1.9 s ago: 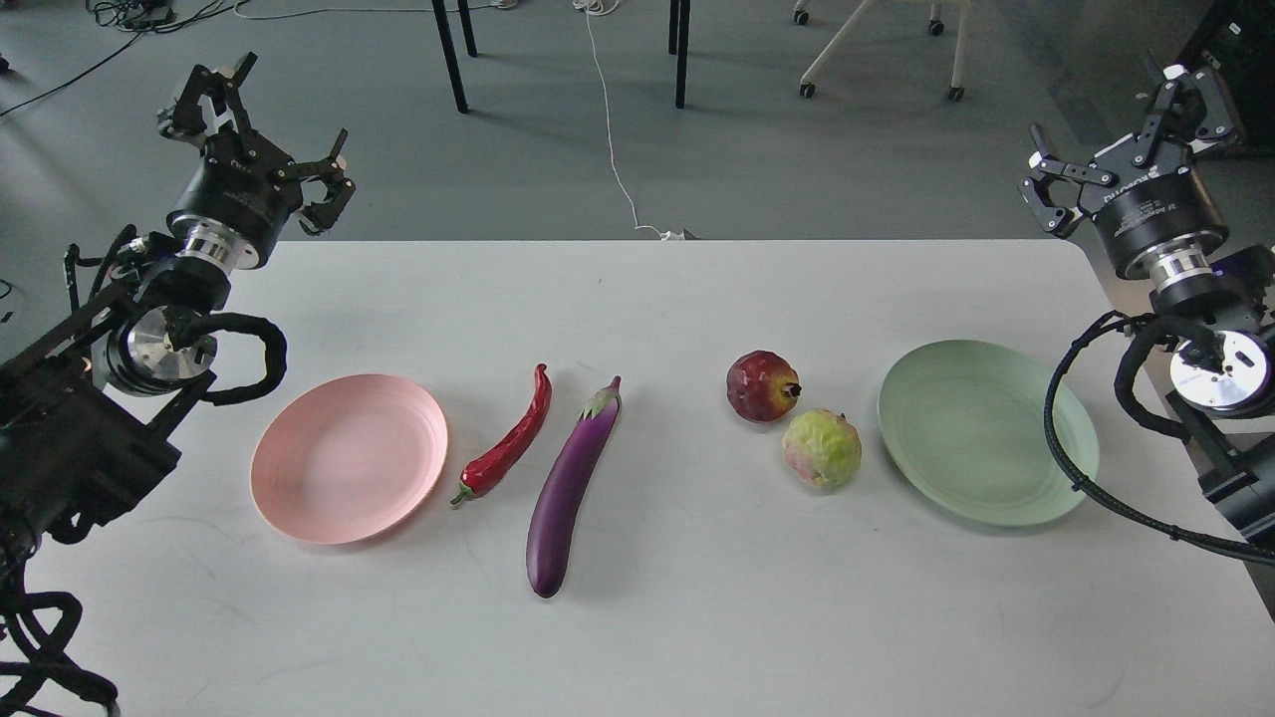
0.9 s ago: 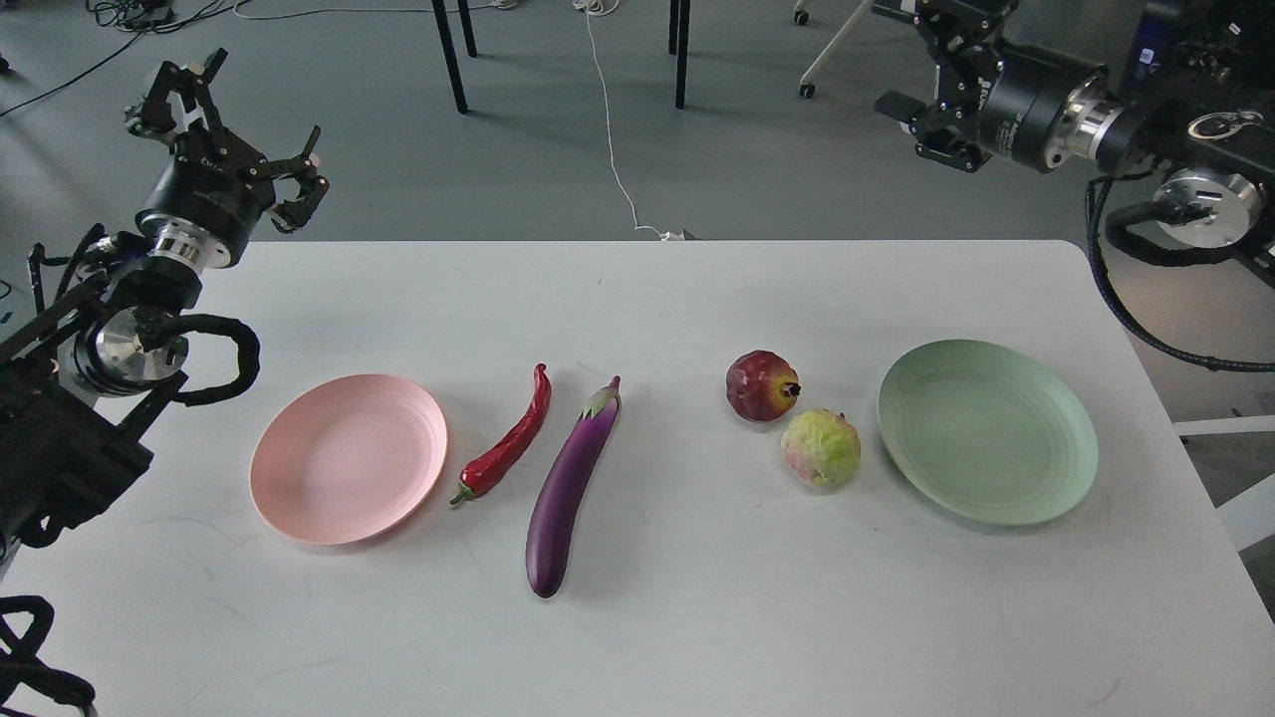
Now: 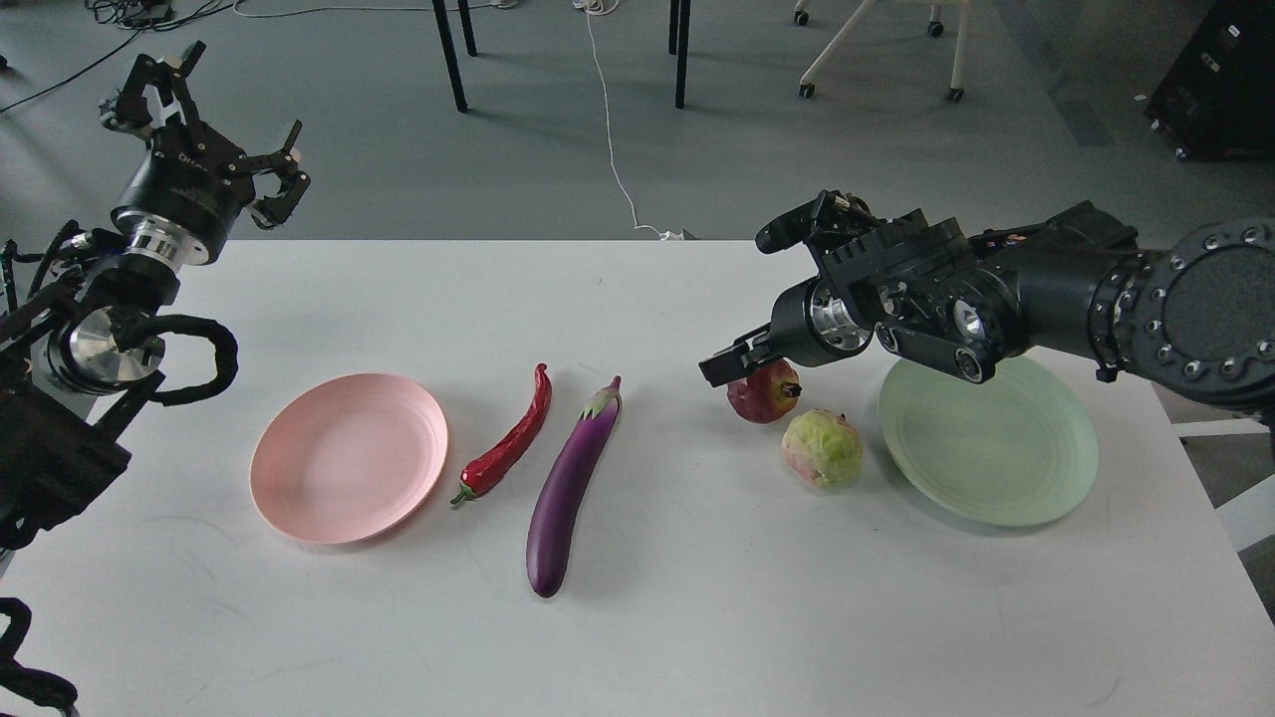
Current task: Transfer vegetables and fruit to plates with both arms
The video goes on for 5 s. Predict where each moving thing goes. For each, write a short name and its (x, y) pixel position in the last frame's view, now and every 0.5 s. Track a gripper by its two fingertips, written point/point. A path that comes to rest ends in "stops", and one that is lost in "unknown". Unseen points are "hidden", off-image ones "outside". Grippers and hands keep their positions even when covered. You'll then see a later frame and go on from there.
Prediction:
dark red pomegranate: (763, 386) (759, 369) (849, 365) (939, 362) (972, 364) hidden hidden (972, 363) stops
yellow-green fruit: (821, 450) (821, 450) (821, 450) (821, 450) (821, 450) (822, 448) (823, 408) (924, 380) (945, 432) (923, 423) (933, 437)
robot's left gripper: (202, 50)/(295, 120) (200, 62)/(291, 131) (181, 57)/(274, 127) (196, 63)/(286, 133) (188, 69)/(278, 138) (187, 66)/(278, 136) (186, 66)/(277, 136) (177, 66)/(268, 136) (171, 62)/(263, 134) outside/(313, 46) (565, 159)/(516, 189)
robot's right gripper: (708, 371)/(765, 341) (743, 375)/(770, 355) (864, 318)/(897, 301) (944, 371)/(1008, 345) (878, 322)/(941, 292) (791, 440)/(842, 404) (818, 454)/(848, 429) (919, 380)/(954, 350) (939, 426)/(997, 386) (902, 164)/(960, 182) (1061, 11)/(1030, 98)

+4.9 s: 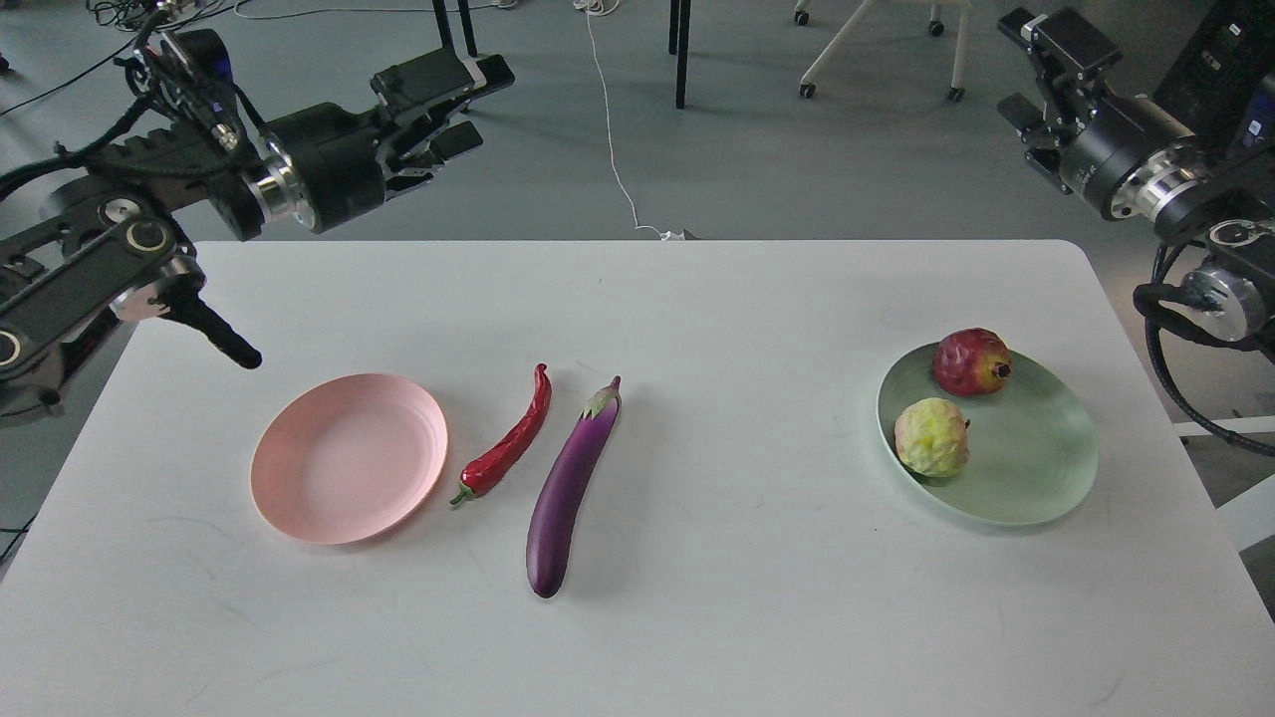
purple eggplant: (568, 488) (568, 488) (568, 488) (566, 488) (576, 429) (396, 446) (328, 456) stops
red chili pepper: (510, 442) (510, 442) (510, 442) (510, 442) (510, 442) (510, 442) (510, 442) (510, 442) (511, 441) (509, 402) (423, 423)
robot's left gripper: (528, 102)/(493, 155) (622, 346)/(567, 316) (590, 428)/(546, 389) (589, 471)/(571, 453) (608, 417)/(602, 411) (387, 421)/(372, 413) (404, 428)/(353, 408) (540, 373)/(496, 345) (537, 438)/(517, 423) (548, 409)/(544, 406) (408, 427)/(402, 425)
robot's right gripper: (1025, 13)/(1012, 96) (1152, 116)/(1071, 190) (1158, 127)/(1074, 199) (1151, 127)/(1068, 199) (1152, 120)/(1069, 193) (1146, 99)/(1064, 174) (1137, 101)/(1055, 177) (1135, 109)/(1054, 183) (1116, 108)/(1036, 183) (1123, 98)/(1041, 174) (1151, 92)/(1067, 169)

